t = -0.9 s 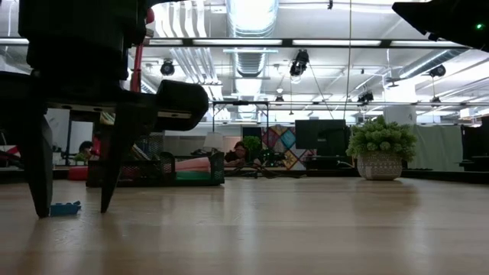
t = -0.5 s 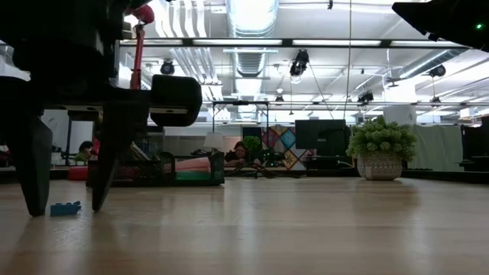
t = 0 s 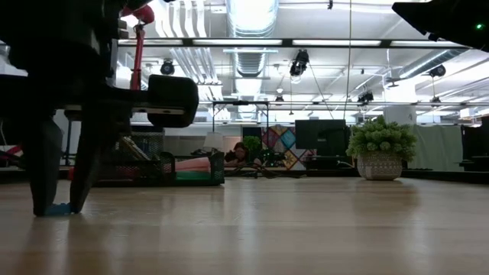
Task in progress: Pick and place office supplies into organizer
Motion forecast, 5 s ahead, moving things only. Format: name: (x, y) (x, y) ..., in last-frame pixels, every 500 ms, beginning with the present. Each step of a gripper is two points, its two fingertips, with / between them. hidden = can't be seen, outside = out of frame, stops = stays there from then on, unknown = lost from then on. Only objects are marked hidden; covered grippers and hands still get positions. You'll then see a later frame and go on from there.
small blue toy brick: (59, 209) (86, 206) (109, 194) (127, 167) (140, 144) hidden hidden hidden hidden hidden hidden
robot's left gripper: (73, 236)/(57, 238) (85, 221)/(76, 222) (129, 187)/(122, 188) (134, 162)/(128, 163) (147, 133)/(144, 134) (142, 151)/(139, 151) (155, 150)/(140, 153) (222, 91)/(220, 91) (194, 43)/(194, 43) (139, 37)/(139, 37) (126, 64)/(126, 64)
robot's right gripper: (392, 6)/(393, 7) (392, 6)/(393, 6) (392, 6)/(393, 6) (392, 6)/(393, 7) (392, 6)/(393, 6) (392, 6)/(393, 6) (392, 5)/(393, 6) (392, 6)/(393, 6) (392, 6)/(393, 6) (392, 6)/(393, 7) (383, 26)/(383, 27)

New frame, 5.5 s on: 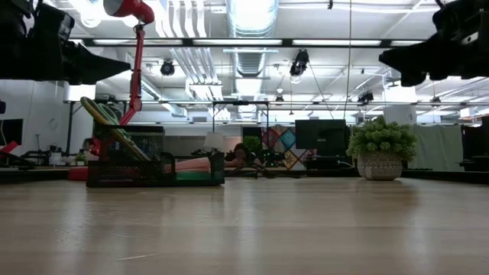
robot's right gripper: (381, 55)/(379, 57) (379, 77)/(377, 79) stops

